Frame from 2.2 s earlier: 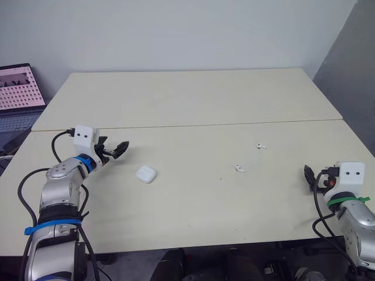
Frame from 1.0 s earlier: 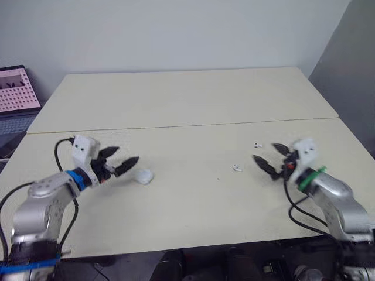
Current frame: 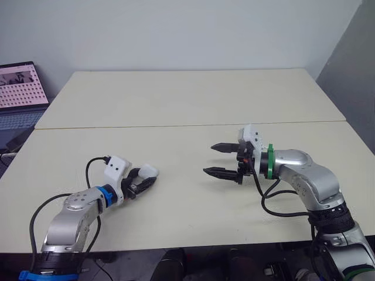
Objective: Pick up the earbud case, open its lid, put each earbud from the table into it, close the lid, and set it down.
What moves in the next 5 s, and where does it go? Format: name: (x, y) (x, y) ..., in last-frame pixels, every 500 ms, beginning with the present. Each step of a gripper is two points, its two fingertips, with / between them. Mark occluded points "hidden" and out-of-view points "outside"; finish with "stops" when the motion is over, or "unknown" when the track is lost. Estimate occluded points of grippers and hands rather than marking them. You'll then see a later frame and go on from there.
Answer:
white earbud case: (148, 172) (184, 153) (197, 147) (199, 148) (208, 151) (211, 156) (209, 158) (207, 158) (204, 143) (206, 140) (204, 136)
left gripper: (141, 169)/(156, 177) (182, 144)/(186, 165) (196, 136)/(196, 160) (198, 136)/(201, 162) (198, 143)/(199, 164) (203, 147)/(201, 163) (205, 149)/(204, 161) (204, 153)/(203, 162) (199, 139)/(203, 148) (200, 138)/(205, 145) (199, 137)/(204, 143)
right gripper: (203, 170)/(211, 148) (189, 157)/(202, 140) (182, 155)/(198, 144) (186, 154)/(199, 147) (198, 157)/(206, 150) (203, 162)/(211, 154) (201, 164)/(209, 156) (199, 163)/(207, 155) (206, 160)/(218, 136) (207, 142)/(226, 126) (215, 149)/(232, 135)

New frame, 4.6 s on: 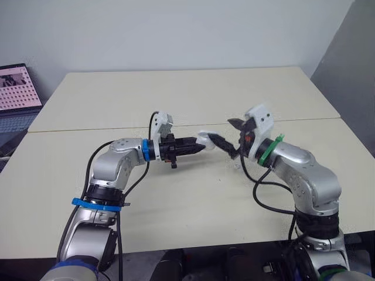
white earbud case: (207, 140) (204, 135) (201, 131) (200, 129) (202, 131) (203, 133) (203, 135) (203, 135) (204, 132) (210, 118) (211, 111)
white earbud: (238, 168) (239, 168) (240, 169) (241, 169) (276, 181) (313, 194) (313, 194) (303, 191) (296, 188) hidden hidden
left gripper: (201, 139)/(206, 146) (198, 136)/(204, 142) (196, 134)/(202, 138) (196, 132)/(202, 137) (197, 134)/(204, 138) (198, 136)/(204, 141) (198, 138)/(204, 142) (198, 137)/(205, 142) (200, 134)/(206, 139) (204, 121)/(213, 125) (206, 115)/(216, 118)
right gripper: (207, 134)/(227, 120) (217, 152)/(233, 139) (225, 169)/(238, 156) (234, 171)/(240, 164) (272, 184)/(274, 179) (309, 198)/(311, 184) (311, 200)/(312, 187) (300, 195)/(302, 186) (276, 172)/(279, 167) (217, 96)/(220, 94) (226, 93)/(229, 90)

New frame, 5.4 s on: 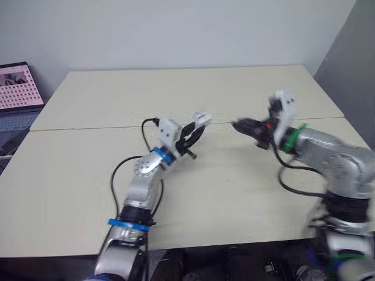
white earbud case: (202, 121) (193, 127) (197, 129) (197, 130) (196, 131) (195, 131) (196, 129) (212, 120) (213, 118) stops
white earbud: (236, 121) (285, 177) (299, 193) (300, 193) (299, 192) (295, 191) (288, 189) (216, 101) (215, 104) (214, 107) (213, 110)
white earbud: hidden (260, 144) (262, 145) (264, 146) (264, 146) (263, 146) (262, 146) (269, 148) hidden hidden hidden
left gripper: (196, 122)/(206, 125) (187, 129)/(196, 134) (191, 131)/(199, 136) (191, 133)/(199, 138) (190, 133)/(199, 138) (190, 134)/(198, 138) (190, 132)/(199, 137) (206, 124)/(215, 128) (208, 121)/(217, 126) stops
right gripper: (231, 124)/(236, 120) (281, 181)/(281, 174) (297, 198)/(295, 189) (299, 199)/(295, 188) (297, 197)/(291, 187) (294, 197)/(289, 187) (286, 194)/(282, 187) (210, 103)/(216, 99) (210, 105)/(215, 102) (209, 107)/(214, 104) (211, 106)/(217, 103)

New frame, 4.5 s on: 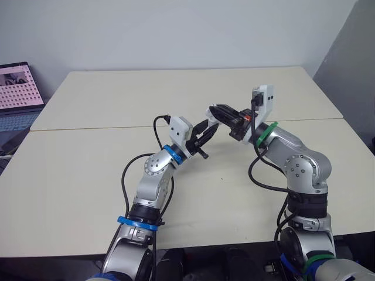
white earbud case: (214, 116) (214, 116) (214, 116) (214, 116) (208, 123) (207, 124) (206, 124) (206, 124) (205, 127) (205, 129) (205, 130)
white earbud: (214, 107) (213, 110) (213, 113) (213, 117) (207, 124) (205, 125) (204, 126) (204, 125) (204, 128) (203, 130) (203, 131)
white earbud: hidden hidden hidden hidden (261, 146) (259, 145) (259, 145) (259, 145) (294, 174) (319, 194) (322, 197)
left gripper: (209, 119)/(219, 124) (209, 120)/(219, 124) (209, 120)/(218, 124) (209, 120)/(218, 124) (202, 126)/(211, 130) (200, 127)/(210, 132) (200, 128)/(209, 132) (200, 127)/(209, 132) (199, 130)/(208, 135) (199, 132)/(208, 136) (199, 133)/(208, 137)
right gripper: (209, 107)/(214, 104) (211, 106)/(217, 103) (213, 104)/(220, 101) (214, 102)/(223, 100) (253, 120)/(262, 114) (256, 146)/(263, 139) (255, 149)/(260, 142) (254, 148)/(258, 142) (290, 178)/(292, 171) (314, 201)/(315, 189) (314, 200)/(315, 190)

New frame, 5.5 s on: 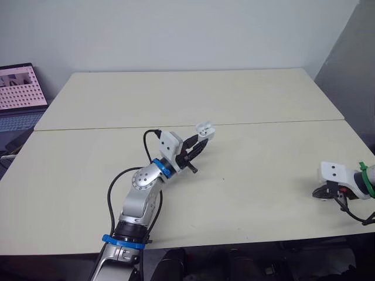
white earbud case: (205, 132) (207, 132) (209, 133) (209, 133) (209, 134) (213, 137) (217, 132) (217, 131) (218, 130) (216, 131) (206, 135)
white earbud: (203, 133) (205, 134) (207, 134) (207, 135) (207, 135) (210, 137) (214, 132) (214, 131) (214, 130) (212, 131) (202, 136)
white earbud: (325, 198) (326, 199) (327, 199) (326, 198) (326, 196) (249, 135) (227, 114) (224, 120) (223, 124) (220, 128) (210, 135)
left gripper: (199, 135)/(208, 139) (201, 135)/(210, 139) (203, 136)/(212, 140) (203, 136)/(212, 141) (203, 137)/(212, 142) (207, 139)/(215, 144) (211, 135)/(219, 140) (212, 133)/(220, 138) (212, 133)/(220, 138) (210, 134)/(218, 139) (200, 138)/(207, 144)
right gripper: (312, 196)/(314, 191) (320, 203)/(319, 187) (325, 209)/(322, 185) (323, 205)/(321, 189) (321, 202)/(320, 193) (245, 137)/(248, 131) (223, 116)/(227, 111) (220, 120)/(224, 116) (218, 126)/(224, 119) (221, 133)/(229, 124) (245, 146)/(253, 138)

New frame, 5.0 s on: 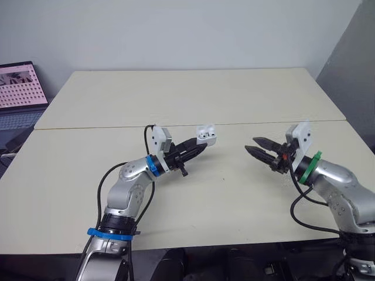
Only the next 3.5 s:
white earbud case: (206, 135) (207, 144) (214, 155) (214, 155) (216, 154) (219, 160) (215, 164) (205, 171)
white earbud: (202, 136) (203, 144) (210, 154) (210, 155) (211, 153) hidden hidden hidden
white earbud: (210, 135) (211, 142) (219, 154) (218, 155) (220, 153) hidden hidden hidden
left gripper: (200, 138)/(207, 144) (200, 145)/(208, 152) (207, 156)/(214, 163) (207, 156)/(214, 163) (209, 155)/(216, 162) (211, 158)/(219, 166) (209, 163)/(216, 168) (206, 171)/(210, 172)
right gripper: (245, 146)/(253, 138) (239, 149)/(242, 147) (212, 138)/(214, 136) (215, 146)/(217, 144) (223, 133)/(225, 132) (214, 144)/(217, 142) (224, 148)/(227, 142) (239, 183)/(244, 160)

